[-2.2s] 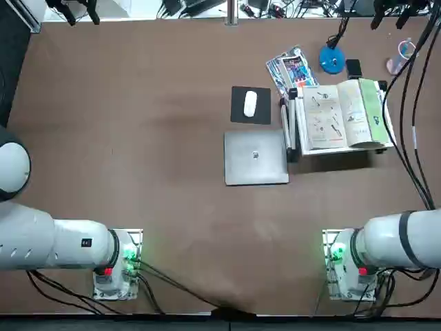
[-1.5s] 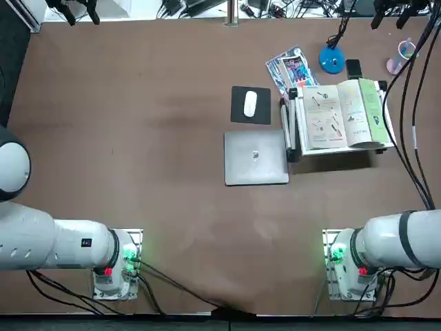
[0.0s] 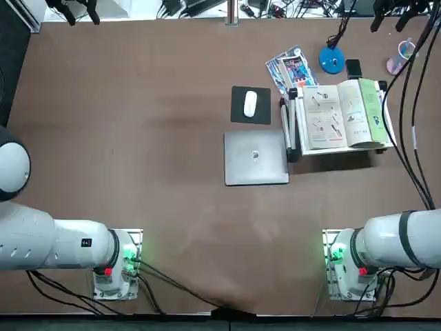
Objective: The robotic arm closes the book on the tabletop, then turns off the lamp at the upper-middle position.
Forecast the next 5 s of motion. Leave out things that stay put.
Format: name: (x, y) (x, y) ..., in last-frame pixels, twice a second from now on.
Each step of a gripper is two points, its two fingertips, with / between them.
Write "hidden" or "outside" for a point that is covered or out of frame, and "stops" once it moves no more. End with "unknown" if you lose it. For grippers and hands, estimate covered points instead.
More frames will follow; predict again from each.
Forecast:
right gripper: (373, 31)/(398, 30) (383, 38)/(408, 40) (399, 49)/(422, 54) (411, 62)/(429, 70) (407, 77)/(417, 89) (397, 90)/(401, 103) (387, 98)/(389, 110) (384, 100)/(385, 112) (383, 99)/(385, 112) (382, 100)/(383, 113) (379, 101)/(382, 112)

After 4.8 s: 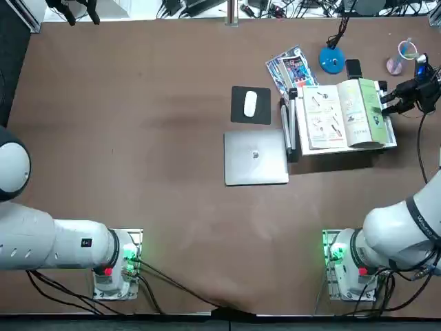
paperback book with green and pink cover: (345, 114) (345, 114) (345, 114) (346, 114) (346, 114) (346, 113) (347, 112) (347, 111) (345, 109) (336, 111) (331, 113)
right gripper: (381, 101)/(382, 113) (377, 101)/(381, 112) (373, 100)/(380, 110) (373, 99)/(380, 109) (373, 98)/(381, 107) (371, 94)/(380, 104) (369, 89)/(380, 100) (367, 84)/(379, 96) (361, 76)/(374, 88) (347, 70)/(361, 81) (332, 71)/(346, 82)

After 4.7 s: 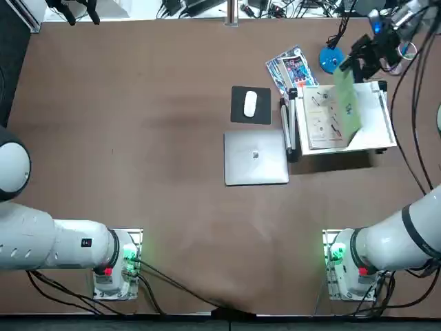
right gripper: (340, 68)/(355, 80) (327, 72)/(342, 84) (314, 75)/(329, 87) (309, 79)/(323, 88) (317, 83)/(329, 87) (316, 94)/(321, 99) (310, 101)/(314, 108) (306, 100)/(315, 105) (306, 84)/(322, 89) (312, 66)/(332, 72) (320, 53)/(340, 59)

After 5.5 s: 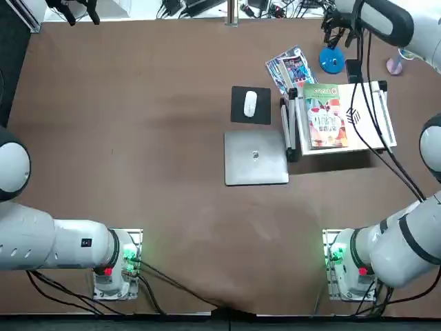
right gripper: (326, 42)/(347, 46) (329, 45)/(346, 47) (330, 47)/(347, 49) (331, 51)/(347, 52) (331, 54)/(345, 55) (330, 56)/(340, 57) (330, 58)/(335, 59) stops

